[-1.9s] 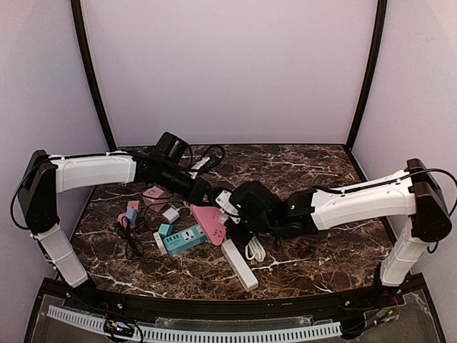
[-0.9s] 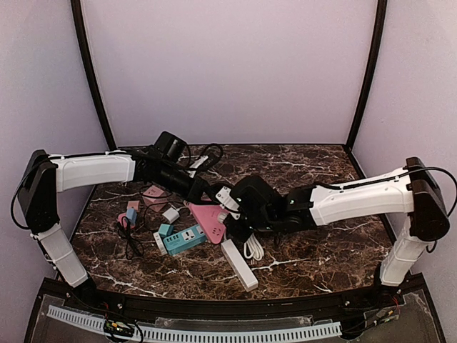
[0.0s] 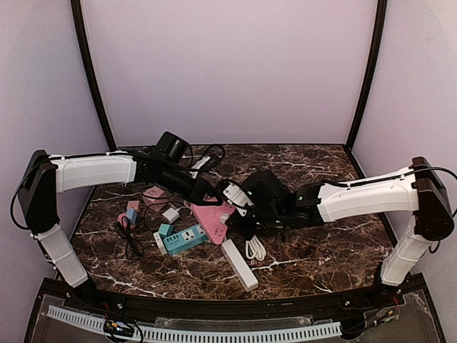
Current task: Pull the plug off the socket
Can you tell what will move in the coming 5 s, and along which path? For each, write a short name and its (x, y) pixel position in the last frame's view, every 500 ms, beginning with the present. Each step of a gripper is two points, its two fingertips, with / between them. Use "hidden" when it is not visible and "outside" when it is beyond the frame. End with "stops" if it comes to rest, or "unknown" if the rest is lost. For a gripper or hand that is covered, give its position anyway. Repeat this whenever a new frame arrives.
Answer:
robot's right gripper: (228, 221)/(232, 218) (226, 223)/(230, 219) (226, 222)/(230, 218) (229, 218)/(233, 215) (230, 218)/(233, 215) (228, 219)/(231, 215) (226, 219)/(230, 215) (227, 218)/(230, 214) (230, 218)/(233, 215) (232, 218)/(235, 215) (227, 220)/(237, 209)

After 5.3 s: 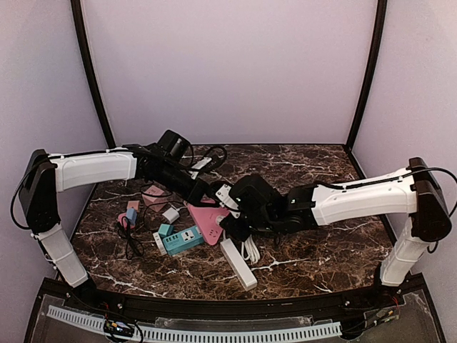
robot's right gripper: (221, 225)/(235, 210) (220, 227)/(234, 211) (217, 229)/(229, 213) (219, 226)/(228, 214) (219, 223)/(226, 213) (221, 222)/(227, 215) (225, 220)/(230, 215) (226, 222)/(230, 217) (224, 223)/(227, 218) (228, 220)/(231, 216) (230, 221)/(234, 217)

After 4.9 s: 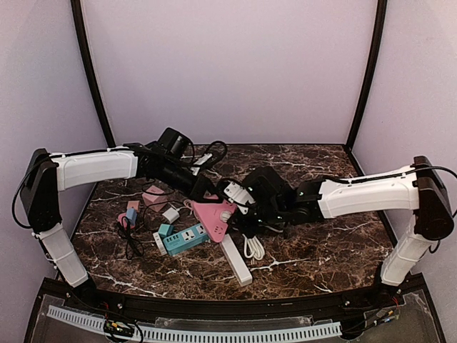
robot's right gripper: (230, 221)/(233, 217) (227, 225)/(231, 220) (226, 223)/(229, 219) (231, 219)/(235, 215) (231, 219)/(235, 216) (229, 223)/(233, 218) (231, 218)/(235, 214) (234, 220)/(237, 216) (216, 216)/(233, 192) (213, 233)/(231, 206) (213, 228)/(229, 204)

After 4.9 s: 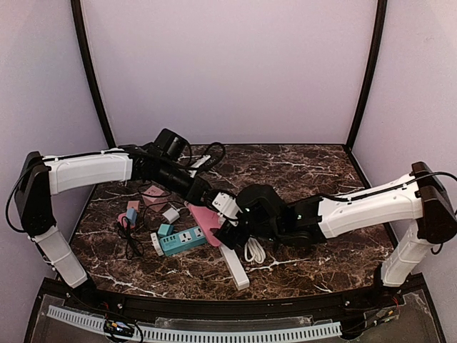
robot's right gripper: (212, 230)/(229, 205) (214, 228)/(227, 207) (216, 225)/(226, 208) (218, 219)/(223, 212) (221, 218)/(226, 211) (222, 223)/(227, 215) (220, 223)/(225, 215) (225, 214)/(231, 207) (225, 217)/(232, 208) (229, 228)/(239, 213) (229, 226)/(230, 224)

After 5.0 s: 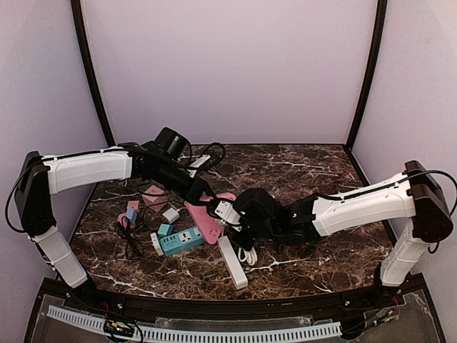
pink triangular socket: (209, 216) (211, 215) (212, 212) (213, 209) (212, 211) (200, 207) (201, 209) (203, 210) stops
white round plug: (221, 220) (222, 220) (223, 215) (226, 210) (226, 212) (229, 220) (233, 199) (230, 210) (228, 221) stops
white power strip: (233, 263) (232, 263) (229, 265) (227, 266) (225, 270) (220, 276) stops
coiled white cable: (252, 243) (254, 242) (254, 239) (255, 236) (256, 238) (252, 245) (251, 235) (251, 233) stops
robot's left gripper: (213, 201)/(217, 203) (212, 201)/(216, 202) (212, 198)/(216, 199) (216, 190)/(219, 191) (215, 194)/(218, 194) (201, 194)/(205, 194) (200, 196)/(205, 196) (205, 197)/(210, 197) (201, 195)/(215, 195) (188, 179)/(207, 181) (137, 163)/(160, 162)
robot's right gripper: (228, 226)/(230, 224) (228, 227)/(230, 224) (228, 223)/(231, 219) (233, 214)/(235, 211) (231, 219)/(233, 216) (228, 218)/(231, 214) (240, 205)/(243, 203) (237, 217)/(245, 212) (236, 224)/(260, 208) (243, 210)/(268, 196) (285, 183)/(310, 180)

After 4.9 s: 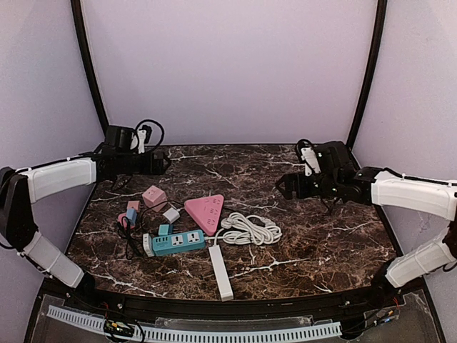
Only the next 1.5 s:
robot's left gripper: (148, 162)/(170, 162) (93, 172)/(116, 166) (84, 190)/(108, 185) (81, 194)/(105, 189)
robot's right gripper: (277, 185)/(302, 181) (335, 165)/(358, 168) (345, 188)/(369, 188) (350, 185)/(374, 185)

